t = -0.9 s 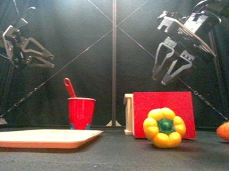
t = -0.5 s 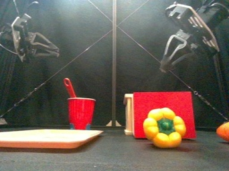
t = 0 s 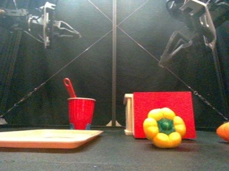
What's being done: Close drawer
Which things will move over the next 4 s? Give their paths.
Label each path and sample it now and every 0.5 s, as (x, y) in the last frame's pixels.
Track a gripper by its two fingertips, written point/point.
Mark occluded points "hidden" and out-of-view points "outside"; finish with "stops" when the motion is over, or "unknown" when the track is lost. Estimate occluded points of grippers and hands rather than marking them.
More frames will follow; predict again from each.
wooden drawer with red front: (161, 115) (161, 115) (161, 115) (161, 115) (161, 115) (159, 114) (157, 114) (152, 114) (153, 114)
left gripper: (81, 37)/(81, 35) (116, 50)/(117, 48) (123, 67)/(124, 66) (131, 84)/(130, 83) (137, 98)/(136, 97) (137, 98)/(136, 97) (137, 98)/(136, 97) (137, 98)/(136, 97) (140, 95)/(138, 95)
right gripper: (160, 65)/(162, 67) (164, 70)/(167, 72) (166, 79)/(170, 81) (169, 87)/(172, 90) (170, 95)/(173, 97) (164, 96)/(167, 98) (159, 98)/(161, 100) (156, 101)/(158, 103) (157, 102)/(159, 104)

